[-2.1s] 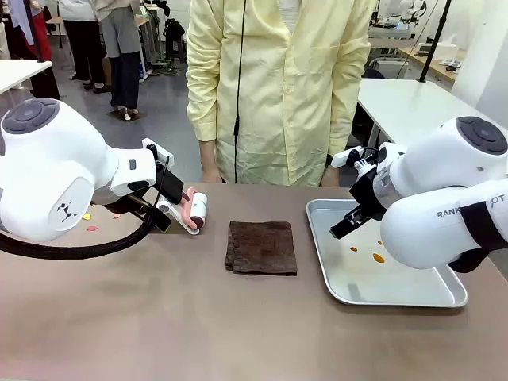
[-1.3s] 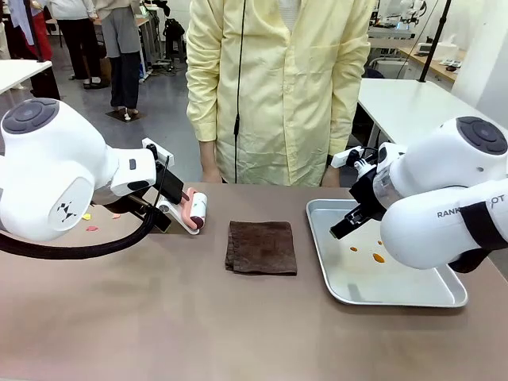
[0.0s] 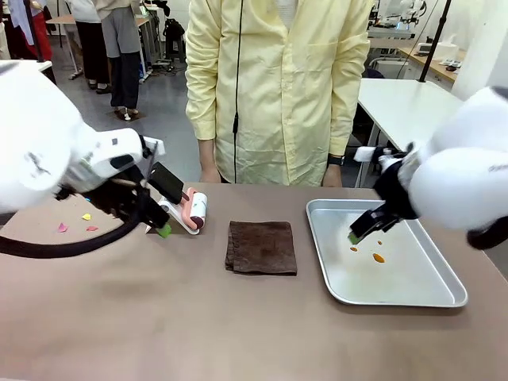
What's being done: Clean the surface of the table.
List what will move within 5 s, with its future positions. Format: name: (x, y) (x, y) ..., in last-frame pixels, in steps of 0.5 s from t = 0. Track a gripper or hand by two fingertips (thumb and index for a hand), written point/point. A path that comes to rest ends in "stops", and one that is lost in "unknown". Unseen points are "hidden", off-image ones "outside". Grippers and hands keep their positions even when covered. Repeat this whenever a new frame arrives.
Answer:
robot's left gripper: (165, 233)/(135, 224) (88, 190)/(65, 200) outside outside outside (3, 168)/(1, 195) (94, 170)/(76, 188) (137, 185)/(113, 203) (149, 160)/(124, 179) (153, 158)/(129, 178) (153, 158)/(129, 178)
robot's right gripper: (383, 230)/(353, 238) (453, 204)/(433, 183) outside outside outside outside/(506, 170) (399, 209)/(370, 200) (334, 263)/(302, 269) (321, 265)/(287, 264) (319, 261)/(284, 257) (318, 261)/(284, 258)

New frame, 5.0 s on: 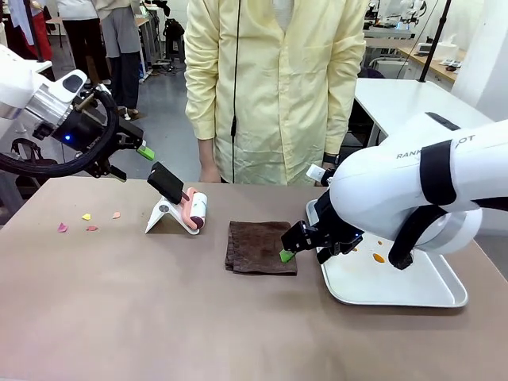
pink lint roller with black handle: (179, 197) (179, 197) (179, 197) (179, 197) (179, 197) (179, 197) (180, 196) (181, 195) (184, 189) (177, 177) (123, 175)
brown cloth: (261, 248) (261, 248) (261, 248) (261, 248) (261, 248) (261, 248) (261, 248) (261, 248) (259, 246) (268, 239) (336, 226)
robot's left gripper: (153, 158)/(129, 178) (160, 163)/(135, 179) (170, 168)/(145, 184) (169, 172)/(144, 187) (170, 169)/(146, 186) (165, 180)/(158, 185) (164, 182)/(162, 183) (166, 181)/(161, 185) (167, 177)/(162, 180) (164, 159)/(160, 164) (79, 138)/(80, 146)
robot's right gripper: (318, 261)/(284, 258) (305, 255)/(273, 250) (294, 245)/(263, 237) (304, 248)/(271, 239) (298, 244)/(266, 235) (285, 246)/(276, 243) (281, 246)/(280, 246) (281, 247)/(279, 246) (280, 244)/(279, 244) (252, 207)/(251, 206) (324, 219)/(324, 218)

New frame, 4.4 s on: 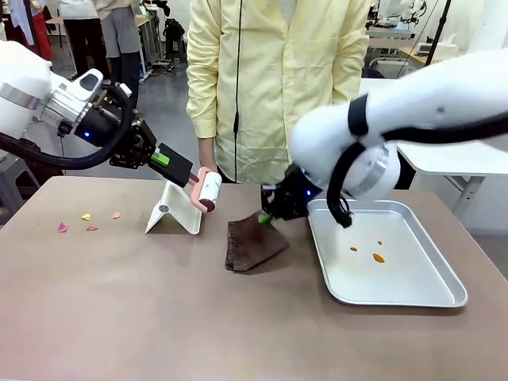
pink lint roller with black handle: (187, 177) (134, 175) (81, 174) (38, 172) (36, 173) stops
brown cloth: (255, 242) (322, 228) (390, 215) (444, 204) (445, 205) (446, 205) (447, 206) (447, 206) (447, 206) (437, 204) (419, 212)
hand on the right: outside outside outside (322, 184)/(329, 194) (326, 173)/(332, 184) (329, 162)/(336, 175) (334, 153)/(344, 168) (343, 155)/(367, 175) (345, 156)/(372, 177) (343, 156)/(370, 178) (340, 157)/(366, 178)
robot's left gripper: (168, 163)/(163, 167) (103, 141)/(103, 149) (19, 142)/(23, 150) outside stops
robot's right gripper: (262, 220)/(260, 219) (302, 206)/(301, 204) (394, 199)/(394, 197) (462, 179)/(463, 177) (461, 181)/(462, 179) (461, 181)/(462, 178) (461, 181)/(462, 178) (461, 181)/(462, 178) (461, 181)/(462, 179) (447, 181)/(447, 179) (421, 188)/(420, 187)

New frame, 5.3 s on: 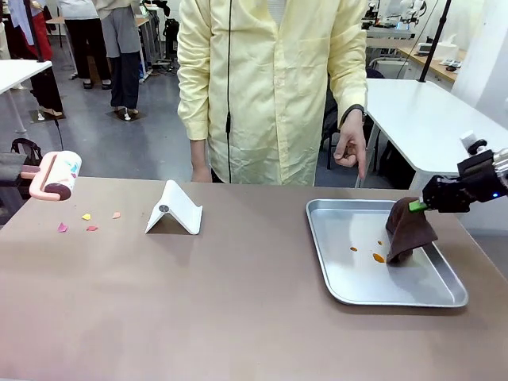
brown cloth: (410, 229) (392, 241) (388, 244) (374, 249) (356, 251) (346, 252) (365, 248) (384, 244) (408, 225) (430, 206) (435, 207)
hand on the left: (212, 187)/(205, 196) (203, 188)/(196, 198) (195, 186)/(190, 199) (190, 196)/(183, 206) (194, 192)/(187, 202) (199, 188)/(192, 199) (211, 186)/(204, 196) (222, 183)/(215, 193) stops
hand on the right: (336, 157)/(362, 178) (326, 160)/(353, 181) (316, 166)/(310, 172) (306, 188)/(310, 196) (309, 189)/(315, 197) (313, 189)/(320, 198) (320, 188)/(325, 197) (326, 187)/(331, 196) stops
robot's right gripper: (413, 208)/(411, 207) (399, 232)/(397, 231) (390, 243)/(389, 242) (375, 249)/(374, 248) (354, 253)/(353, 252) (341, 255)/(340, 254) (367, 246)/(366, 245) (396, 238)/(395, 237) (405, 208)/(405, 207) (450, 181)/(451, 179) (462, 179)/(463, 177)

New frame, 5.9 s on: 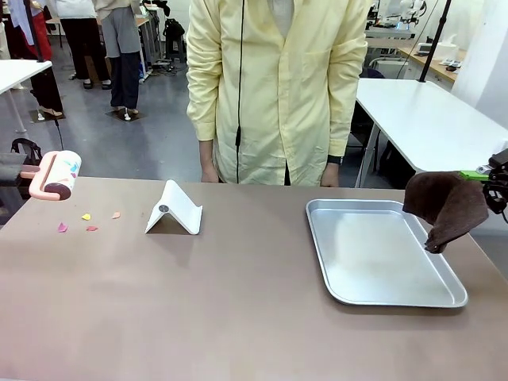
pink lint roller with black handle: (33, 174) (32, 174) (13, 184) (12, 202) (23, 216) (47, 216) (81, 212) (97, 207) (82, 184) (50, 166) (38, 185)
yellow paper scrap: (87, 217) (87, 217) (87, 217) (87, 217) (87, 217) (97, 214) (123, 207) (134, 198) (120, 169) (90, 143) (80, 160)
red paper scrap: (92, 229) (92, 229) (92, 229) (92, 229) (92, 229) (100, 225) (122, 216) (130, 207) (116, 181) (80, 158) (65, 177)
robot's left gripper: outside outside outside outside outside (20, 206)/(15, 212) (61, 205)/(55, 210) (82, 208)/(77, 212) (60, 178)/(57, 184) (4, 159)/(5, 166) outside

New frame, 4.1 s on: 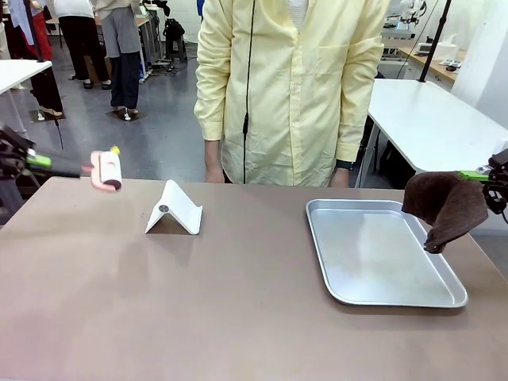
pink lint roller with black handle: (75, 168) (44, 165) (37, 190) (37, 190) (37, 190) (41, 190) (77, 179) (141, 171) (178, 176) (182, 186) (181, 190)
brown cloth: (445, 208) (445, 208) (445, 208) (445, 208) (445, 208) (444, 208) (388, 209) (300, 224) (268, 233) (271, 235) (273, 238)
yellow paper scrap: (115, 151) (84, 141) (79, 164) (79, 164) (79, 164) (83, 165) (127, 162) (186, 164) (213, 172) (214, 183) (213, 189)
red paper scrap: (110, 164) (73, 157) (63, 182) (63, 182) (63, 182) (67, 183) (111, 177) (174, 175) (205, 182) (207, 194) (206, 199)
robot's left gripper: (50, 164)/(47, 171) outside outside outside outside outside (26, 169)/(25, 176) (115, 155)/(111, 161) (166, 161)/(161, 166) (170, 175)/(164, 179) (168, 177)/(162, 180)
robot's right gripper: (461, 180)/(462, 178) (461, 180)/(462, 178) (461, 180)/(462, 178) (461, 180)/(462, 178) (461, 180)/(462, 178) (461, 181)/(462, 178) (416, 184)/(417, 182) (296, 194)/(296, 192) (270, 209)/(270, 207) (282, 217)/(281, 215) (286, 227)/(285, 225)

